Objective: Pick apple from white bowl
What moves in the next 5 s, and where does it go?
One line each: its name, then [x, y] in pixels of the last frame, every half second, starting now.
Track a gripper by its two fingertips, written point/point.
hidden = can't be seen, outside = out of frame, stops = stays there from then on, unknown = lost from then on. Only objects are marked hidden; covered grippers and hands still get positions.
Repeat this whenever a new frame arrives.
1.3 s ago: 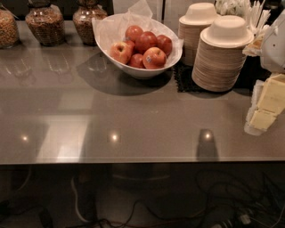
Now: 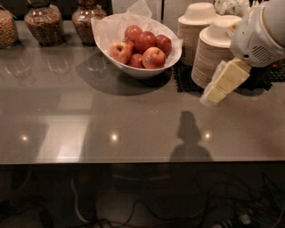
robot gripper with yellow fingers: [208, 103]/[204, 101] [180, 84]/[176, 81] [170, 77]/[166, 73] [165, 73]/[161, 70] [153, 63]/[153, 63] [147, 51]/[151, 53] [151, 43]/[158, 44] [146, 54]/[154, 47] [144, 59]/[153, 48] [143, 61]/[153, 49] [143, 63]/[153, 50]

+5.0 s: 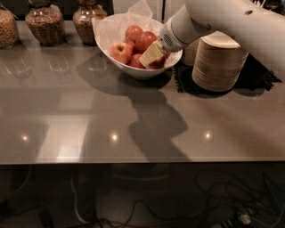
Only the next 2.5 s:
red-yellow apple with sticker: [155, 58] [154, 58] [154, 59] [154, 56] [155, 48] [155, 43]
robot gripper with yellow fingers: [143, 63]/[153, 50] [142, 65]/[153, 52] [142, 66]/[153, 54] [143, 64]/[153, 53] [144, 58]/[154, 46] [145, 54]/[155, 42]

